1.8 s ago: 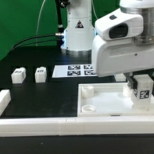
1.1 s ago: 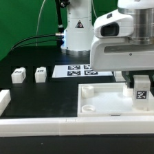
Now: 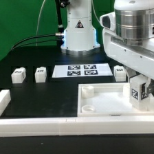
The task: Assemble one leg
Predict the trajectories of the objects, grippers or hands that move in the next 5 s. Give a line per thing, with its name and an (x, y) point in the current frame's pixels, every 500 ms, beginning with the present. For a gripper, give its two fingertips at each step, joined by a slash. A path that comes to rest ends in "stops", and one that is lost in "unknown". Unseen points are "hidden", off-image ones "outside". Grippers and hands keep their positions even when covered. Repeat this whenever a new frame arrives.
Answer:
gripper: (136, 85)/(146, 90) (132, 83)/(151, 93) (126, 85)/outside (126, 90)/outside (126, 92)/(153, 84) (133, 90)/(146, 86) (133, 89)/(147, 88) (134, 87)/(147, 90) (137, 86)/(145, 91) (134, 83)/(150, 95) (125, 87)/outside

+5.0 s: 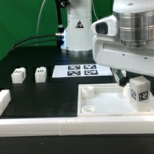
gripper: (125, 87)/outside (124, 91)/outside (125, 92)/outside (133, 91)/(147, 89) (133, 90)/(147, 90) (133, 89)/(146, 92) (136, 88)/(144, 94) (137, 87)/(144, 95) (130, 85)/(151, 97) (130, 88)/outside (128, 91)/outside

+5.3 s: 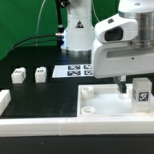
gripper: (127, 92)/outside (135, 92)/(149, 90) (135, 91)/(150, 91) (137, 89)/(150, 93) (141, 88)/(149, 94) (139, 86)/(151, 96) (133, 86)/outside (129, 89)/outside (128, 93)/outside (134, 92)/(153, 90) (136, 91)/(150, 90)

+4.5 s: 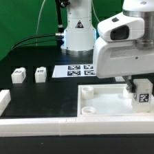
gripper: (134, 92)/(153, 90) (136, 91)/(150, 90) (136, 90)/(150, 92) (138, 89)/(148, 94) (141, 88)/(145, 95) (143, 88)/(144, 95) (143, 85)/(146, 100) (139, 85)/(150, 100) (132, 88)/outside (129, 91)/outside (128, 92)/outside

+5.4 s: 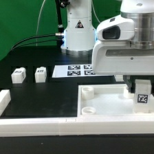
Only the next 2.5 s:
white square tabletop: (116, 102) (116, 102) (116, 101) (115, 100) (115, 99) (115, 101)
gripper: (136, 92)/(151, 92) (136, 91)/(150, 94) (137, 90)/(148, 95) (140, 89)/(144, 96) (142, 89)/(142, 95) (142, 88)/(141, 95)

